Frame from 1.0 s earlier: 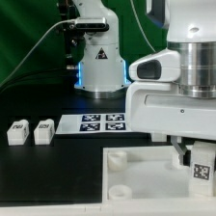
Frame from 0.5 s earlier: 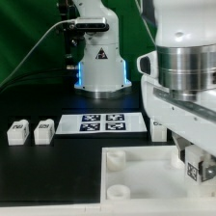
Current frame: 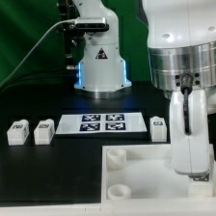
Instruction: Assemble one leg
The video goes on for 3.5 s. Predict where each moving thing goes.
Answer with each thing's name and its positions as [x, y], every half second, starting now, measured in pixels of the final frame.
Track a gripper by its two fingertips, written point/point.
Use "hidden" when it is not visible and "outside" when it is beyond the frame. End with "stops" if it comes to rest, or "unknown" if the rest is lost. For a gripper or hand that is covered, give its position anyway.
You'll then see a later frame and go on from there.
gripper: [195, 160]/[195, 172] [194, 156]/[202, 178] [182, 156]/outside [173, 165]/outside [182, 164]/[212, 168] [184, 162]/[201, 170] [193, 158]/[192, 168] [192, 157]/[187, 167]

